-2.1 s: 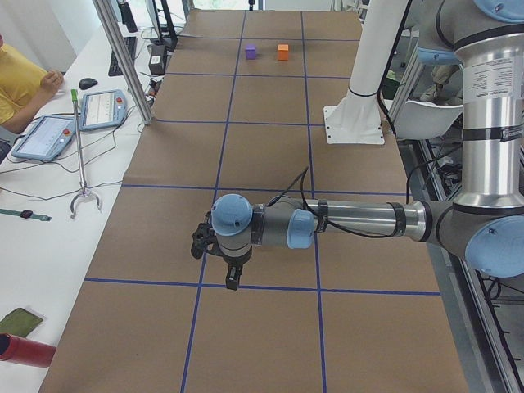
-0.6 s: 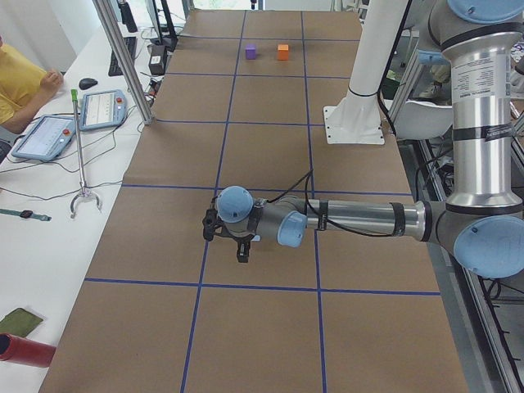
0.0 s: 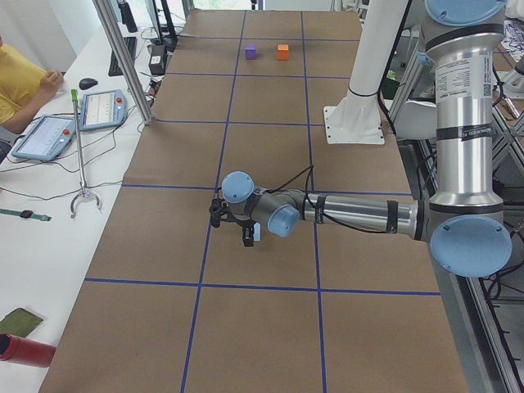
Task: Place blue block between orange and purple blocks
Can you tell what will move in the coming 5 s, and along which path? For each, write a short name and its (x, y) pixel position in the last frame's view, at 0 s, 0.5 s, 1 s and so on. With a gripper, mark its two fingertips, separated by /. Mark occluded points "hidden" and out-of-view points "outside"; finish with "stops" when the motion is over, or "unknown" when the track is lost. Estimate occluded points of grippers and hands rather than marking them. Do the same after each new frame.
light blue block: (252, 231) (252, 231) (252, 228) (252, 224) (251, 215) (250, 165) (252, 125) (258, 106) (263, 97) stops
robot's left gripper: (253, 238)/(253, 215) (255, 238)/(256, 216) (253, 237)/(254, 217) (252, 241)/(253, 223) (251, 225)/(253, 212) (243, 168)/(245, 157) (254, 132)/(255, 123) (260, 106)/(261, 98) (265, 101)/(265, 95) stops
robot's right gripper: (254, 10)/(256, 4) (254, 10)/(256, 4) (254, 10)/(256, 5) (254, 11)/(256, 5) (254, 12)/(256, 6) (255, 12)/(256, 6) (255, 14)/(255, 8) (255, 14)/(256, 9) (257, 18)/(256, 13) (259, 23)/(258, 19) (260, 26)/(258, 22)

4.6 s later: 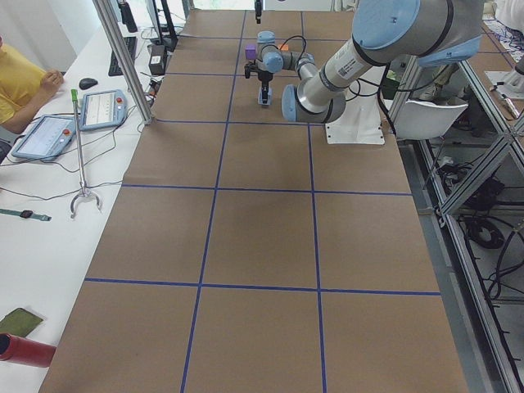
robot's left gripper: (265, 103)/(266, 97) (265, 102)/(266, 92) (258, 97)/(259, 86) (255, 119)/(255, 105) (255, 140)/(257, 124) stops
robot's right gripper: (259, 24)/(258, 19) (260, 27)/(258, 23) (257, 33)/(256, 29) (255, 59)/(257, 52) (265, 86)/(266, 78) (268, 95)/(269, 86) (265, 101)/(266, 92) (264, 102)/(266, 94) (264, 103)/(265, 97) (258, 89)/(259, 84) (254, 60)/(256, 55)

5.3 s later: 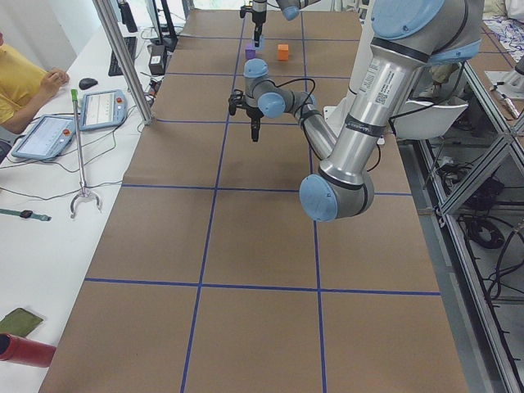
light blue block: (258, 41) (261, 39) (263, 40) (265, 44) (266, 47) (267, 50) stops
robot's right gripper: (258, 47)/(259, 42) (262, 44)/(263, 39) (263, 45)/(264, 40) (266, 49)/(267, 44) (267, 51)/(268, 46) (268, 53)/(269, 48) (269, 55)/(270, 49) (269, 55)/(269, 49) (269, 55)/(270, 49) (268, 54)/(269, 46) (266, 44)/(266, 36)

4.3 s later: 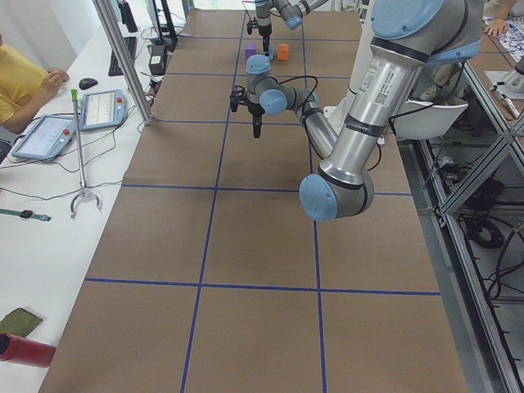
robot's left gripper: (257, 137)/(258, 121) (257, 135)/(258, 119) (253, 139)/(254, 122) (245, 168)/(250, 151) (224, 227)/(236, 206) (219, 266)/(231, 239) (218, 271)/(229, 243) (217, 269)/(228, 240) (215, 272)/(227, 244) (216, 280)/(228, 252) (217, 280)/(228, 252)
robot's right gripper: (268, 55)/(269, 46) (266, 48)/(267, 40) (262, 34)/(262, 27) (259, 20)/(259, 13) (262, 7)/(261, 1) (263, 4)/outside (261, 4)/outside (261, 6)/outside (261, 8)/(258, 2) stops

